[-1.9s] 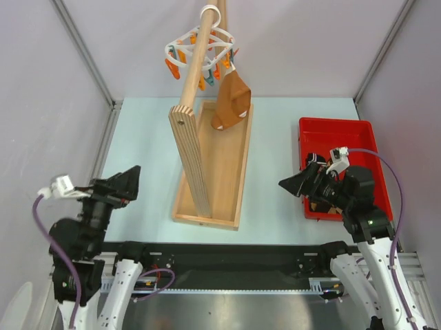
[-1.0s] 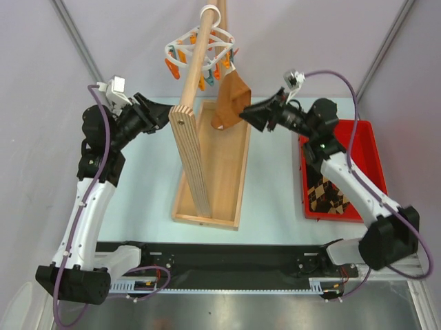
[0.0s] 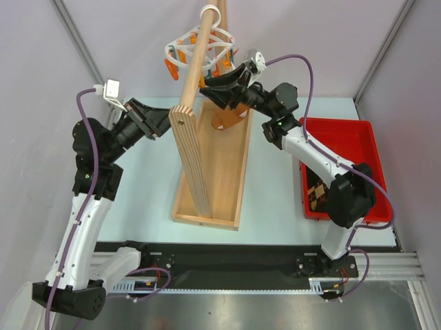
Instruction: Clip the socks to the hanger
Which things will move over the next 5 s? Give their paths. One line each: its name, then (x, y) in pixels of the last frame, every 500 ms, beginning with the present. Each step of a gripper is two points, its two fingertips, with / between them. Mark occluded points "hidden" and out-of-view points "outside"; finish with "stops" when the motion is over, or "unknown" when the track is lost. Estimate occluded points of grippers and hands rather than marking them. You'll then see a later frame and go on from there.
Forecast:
white round clip hanger: (201, 49) (200, 50) (202, 49) (203, 49) (203, 49) (204, 49) (208, 47) stops
orange sock: (232, 100) (231, 101) (233, 99) (234, 97) (228, 102) (236, 94) (231, 97) (250, 91) (235, 93) (245, 89) (237, 90)
robot's left gripper: (180, 110)/(182, 110) (187, 109)/(190, 108) (195, 106)/(200, 104) (200, 96)/(207, 94) (197, 82)/(206, 79) (199, 74)/(210, 71) (204, 72)/(204, 72) (203, 75)/(203, 75) (203, 77)/(203, 77) (201, 80)/(201, 80) (203, 81)/(203, 81)
robot's right gripper: (200, 89)/(203, 81) (197, 84)/(198, 82) (195, 87)/(196, 85) (204, 84)/(206, 82) (206, 85)/(208, 83) (207, 86)/(209, 84) (208, 86)/(209, 84) (267, 80)/(287, 78) (338, 148)/(350, 159) (352, 168)/(357, 175) (348, 182)/(354, 189)

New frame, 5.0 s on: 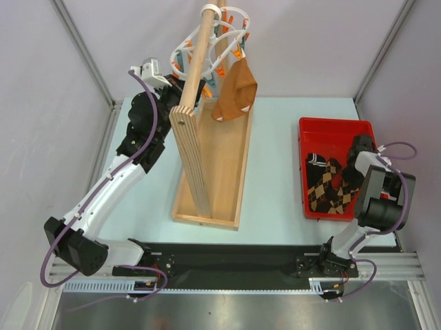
brown argyle sock: (345, 194) (343, 194) (350, 161) (285, 142) (240, 130) (231, 129) (223, 127) (221, 120) (216, 123) (201, 121) (204, 123)
orange sock: (236, 91) (250, 85) (239, 89) (247, 85) (251, 84) (248, 87) (245, 91) (242, 93) (243, 94) (228, 96) (231, 97)
robot's left gripper: (203, 81)/(203, 81) (204, 82)/(204, 82) (203, 82)/(203, 82) (203, 84)/(203, 84) (205, 85)/(205, 85) (206, 87)/(206, 87) (205, 88)/(205, 88) (205, 89)/(206, 88) (204, 97)/(208, 95) (201, 97)/(205, 95) (201, 98)/(204, 97)
robot's right gripper: (349, 182)/(354, 188) (352, 182)/(352, 182) (355, 142)/(355, 142) (274, 112)/(274, 112) (232, 119)/(232, 119) (228, 118)/(228, 118) (223, 114)/(223, 114) (221, 110)/(221, 110) (217, 113)/(221, 108) (223, 98)/(231, 90) (216, 87)/(226, 76)

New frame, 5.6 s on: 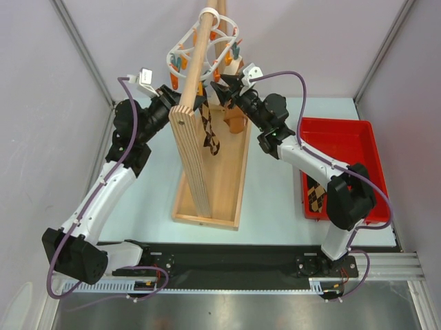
brown argyle sock: (208, 126) (206, 124) (209, 125) (219, 121) (229, 117) (234, 115) (229, 114) (237, 113) stops
orange sock: (234, 98) (235, 97) (231, 99) (232, 101) (218, 97) (230, 95) (218, 94) (221, 95) (219, 96) (220, 100) (220, 100)
wooden hanging stand: (208, 131) (208, 131) (206, 130) (198, 129) stops
robot's left gripper: (199, 99)/(203, 97) (199, 99)/(203, 97) (191, 110)/(197, 109) (188, 112)/(199, 112) (186, 111)/(194, 110) (173, 87)/(183, 87) (189, 86)/(199, 85) (195, 79)/(202, 79) (204, 78)/(206, 78) (208, 79)/(209, 79) (208, 80)/(208, 80)
robot's right gripper: (212, 82)/(220, 75) (214, 77)/(217, 74) (216, 76)/(219, 73) (221, 70)/(224, 68) (223, 71)/(226, 69) (230, 66)/(233, 64) (230, 66)/(233, 64) (229, 66)/(232, 64) (228, 76)/(242, 67) (250, 91)/(258, 85) (223, 93)/(225, 90)

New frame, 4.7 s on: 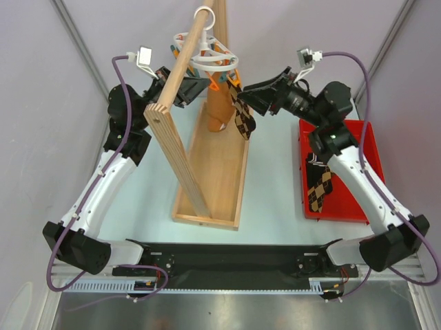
brown argyle sock: (242, 112) (239, 115) (236, 118) (234, 120) (233, 121) (219, 124) (220, 125) (221, 126) (220, 126) (221, 123) (224, 122)
robot's left gripper: (208, 80)/(209, 79) (208, 80)/(208, 80) (207, 80)/(208, 80) (207, 80)/(207, 80) (196, 87)/(201, 85) (185, 93)/(191, 87) (184, 90)/(189, 84) (182, 87)/(188, 81) (187, 83)/(191, 78) (190, 79)/(192, 77) (189, 80)/(191, 78)
robot's right gripper: (238, 93)/(244, 88) (220, 91)/(222, 89) (215, 86)/(216, 84) (211, 85)/(211, 84) (202, 85)/(202, 84) (194, 90)/(196, 87) (195, 90)/(198, 86) (195, 90)/(198, 87) (196, 90)/(198, 87) (196, 90)/(199, 87) (215, 100)/(230, 91)

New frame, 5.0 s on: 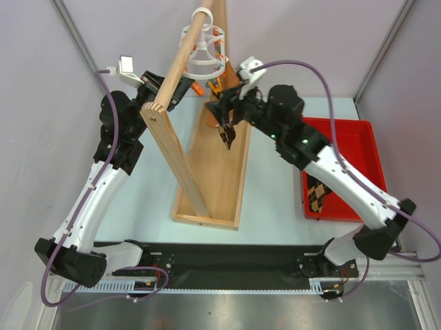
brown argyle sock: (322, 185) (322, 185) (322, 185) (322, 185) (322, 184) (279, 177) (232, 163) (220, 139) (211, 140) (216, 138) (218, 138)
robot's right gripper: (208, 102)/(222, 91) (347, 113)/(358, 118) (329, 161)/(335, 166) (328, 163)/(333, 167) (332, 163)/(332, 163) (304, 114)/(304, 114) (237, 143)/(237, 143) (210, 120)/(210, 120) (209, 116)/(209, 116) (211, 115)/(211, 115) (214, 117)/(214, 117)

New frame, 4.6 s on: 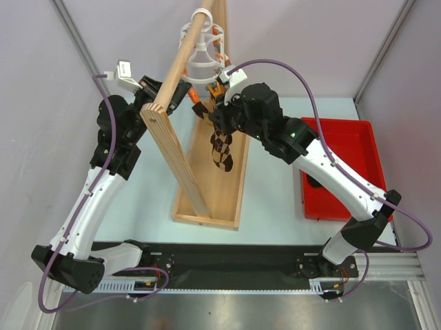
brown argyle sock: (217, 137) (218, 139) (218, 135) (214, 134) (210, 133) (207, 132) (193, 120) (188, 121) (192, 122) (197, 124) (196, 123)
wooden hanging stand: (198, 129) (198, 129) (198, 129) (198, 129) (198, 129) (198, 129) (198, 129) (198, 129) (203, 130) (208, 131) (208, 131)
robot's left gripper: (187, 85)/(189, 84) (187, 85)/(189, 84) (187, 85)/(189, 84) (187, 86)/(189, 84) (186, 86)/(188, 84) (184, 92)/(188, 89) (180, 96)/(188, 90) (164, 114)/(172, 112) (182, 139)/(189, 139) (164, 151)/(171, 150) (152, 158)/(159, 155)
robot's right gripper: (211, 116)/(211, 116) (214, 116)/(214, 116) (212, 113)/(212, 113) (206, 110)/(206, 110) (204, 109)/(204, 109) (201, 108)/(201, 108) (196, 108)/(208, 102) (257, 84)/(270, 77) (239, 87)/(246, 75) (224, 82)/(229, 67) (214, 77)/(216, 70)

